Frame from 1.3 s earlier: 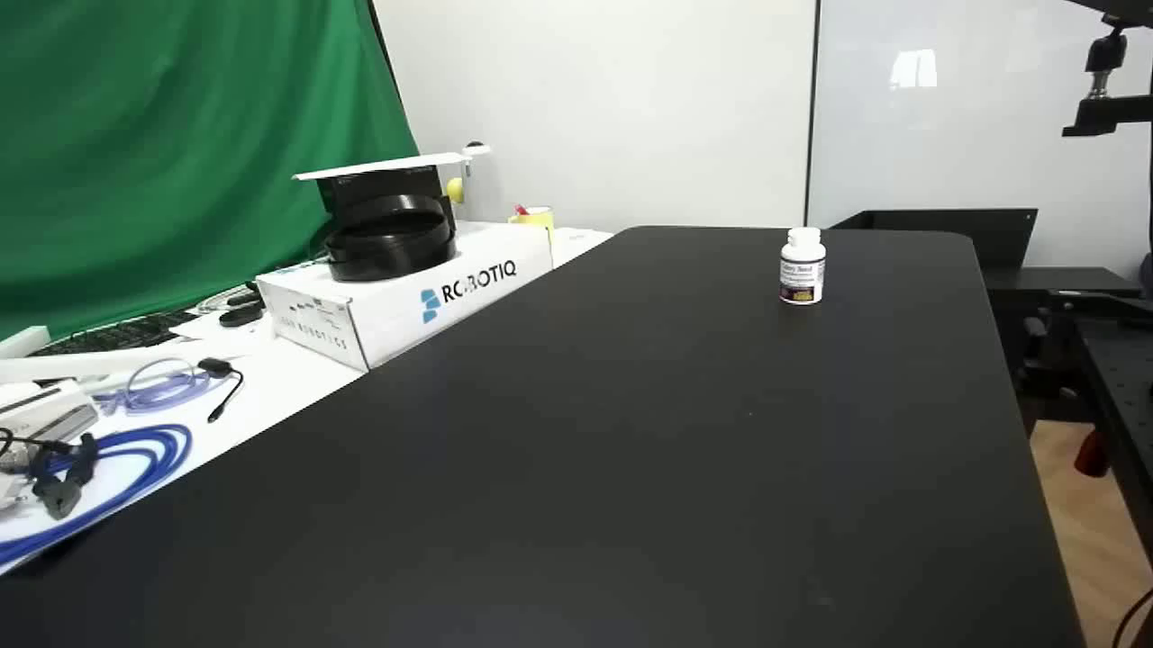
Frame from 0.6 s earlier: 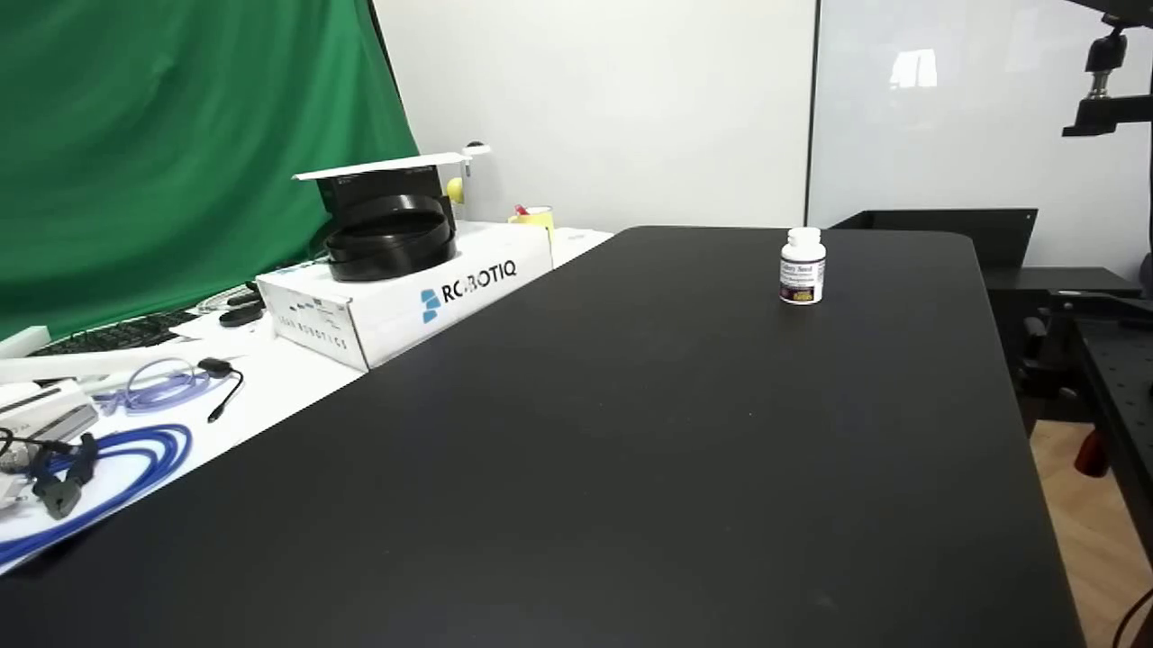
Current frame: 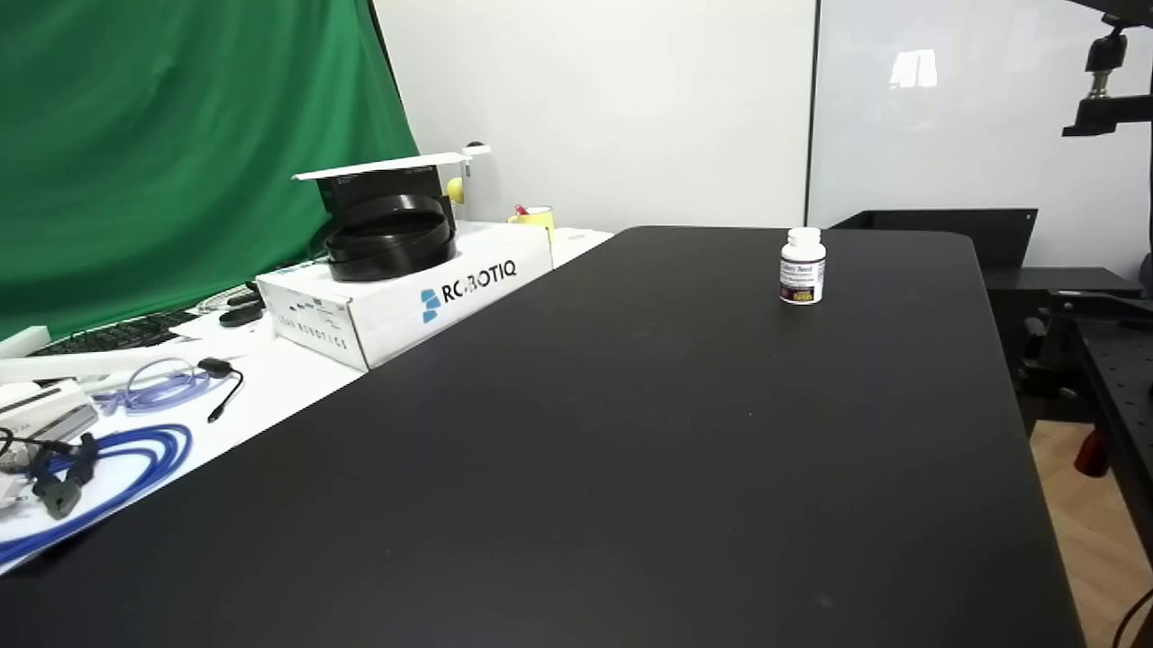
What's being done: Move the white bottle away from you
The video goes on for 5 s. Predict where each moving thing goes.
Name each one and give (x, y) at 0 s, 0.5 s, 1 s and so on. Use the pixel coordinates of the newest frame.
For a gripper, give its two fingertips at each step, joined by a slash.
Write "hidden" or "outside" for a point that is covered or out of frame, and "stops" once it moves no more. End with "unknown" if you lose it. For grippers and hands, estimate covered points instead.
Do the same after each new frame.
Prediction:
gripper: outside outside outside outside/(784, 3) (807, 75)/(768, 82) (818, 124)/(780, 137) (838, 157)/(801, 174) (837, 162)/(800, 179) (832, 191)/(796, 211) (825, 214)/(790, 235) (816, 229)/(790, 244)

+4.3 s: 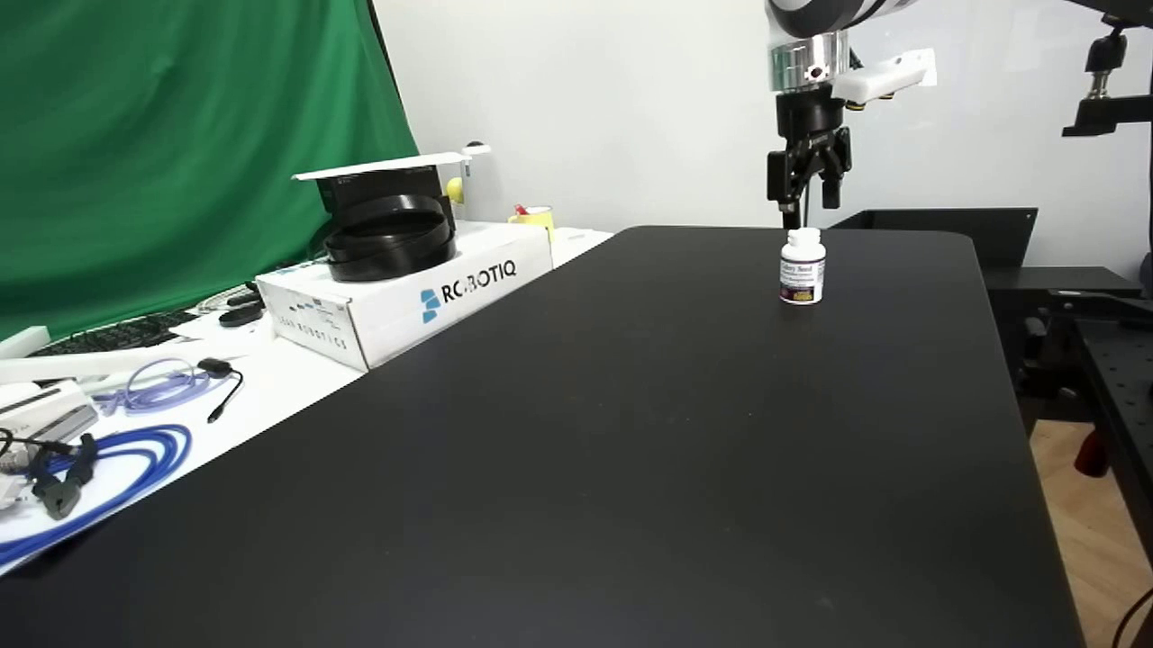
white pill bottle: (802, 266) (803, 266) (803, 266) (755, 246) (699, 223) (630, 248) (622, 251) (601, 262) (579, 275) (579, 281) (580, 287)
gripper: (829, 207)/(794, 227) (821, 220)/(787, 240) (812, 235)/(795, 246) (800, 220)/(783, 230) (713, 186)/(695, 195) (632, 214)/(612, 226) (632, 214)/(613, 227) (602, 233)/(583, 246) (582, 247)/(563, 260) (584, 259)/(566, 272) (586, 250)/(557, 268)

